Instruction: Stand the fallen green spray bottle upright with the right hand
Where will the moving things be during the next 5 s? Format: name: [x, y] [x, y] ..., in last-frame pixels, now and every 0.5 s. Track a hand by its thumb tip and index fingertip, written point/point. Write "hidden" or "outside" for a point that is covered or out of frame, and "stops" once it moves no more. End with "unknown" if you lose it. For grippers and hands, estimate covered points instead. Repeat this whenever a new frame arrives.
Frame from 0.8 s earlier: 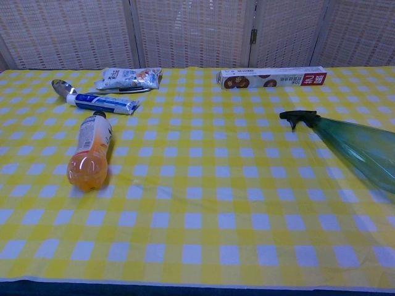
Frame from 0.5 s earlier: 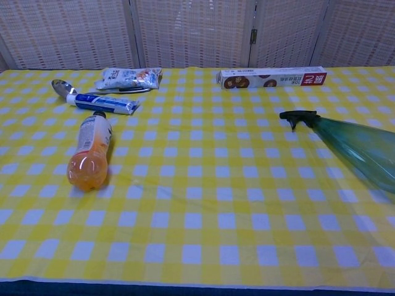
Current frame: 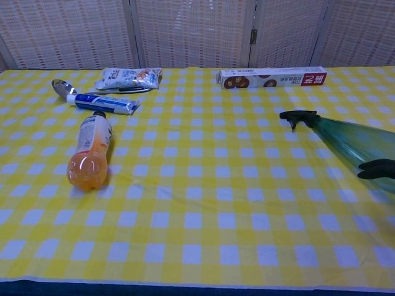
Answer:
green spray bottle: [360, 147] [360, 141] [364, 128] [367, 121] [367, 121] [367, 121] [367, 121] [367, 121] [368, 120] [359, 104] [342, 66]
right robot hand: [357, 176]/[359, 166] [356, 184]/[359, 179] outside outside outside [381, 115]/[355, 83] [367, 124]/[345, 96] [352, 130]/[336, 110] [344, 127]/[334, 113] [326, 99]/[320, 81] [330, 38]/[329, 26]

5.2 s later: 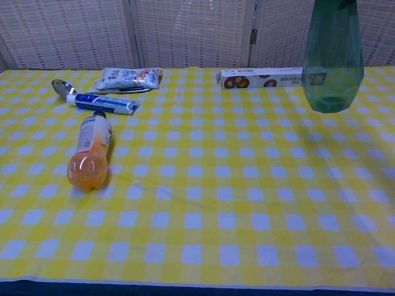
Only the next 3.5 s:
green spray bottle: [333, 46] [352, 61] [342, 84] [340, 87] [340, 90] [334, 91] stops
right robot hand: [339, 9]/[341, 0] [374, 17]/[380, 5] [365, 37]/[378, 23] [357, 44]/[371, 30] [364, 45]/[373, 38] [372, 51]/[371, 41] outside outside

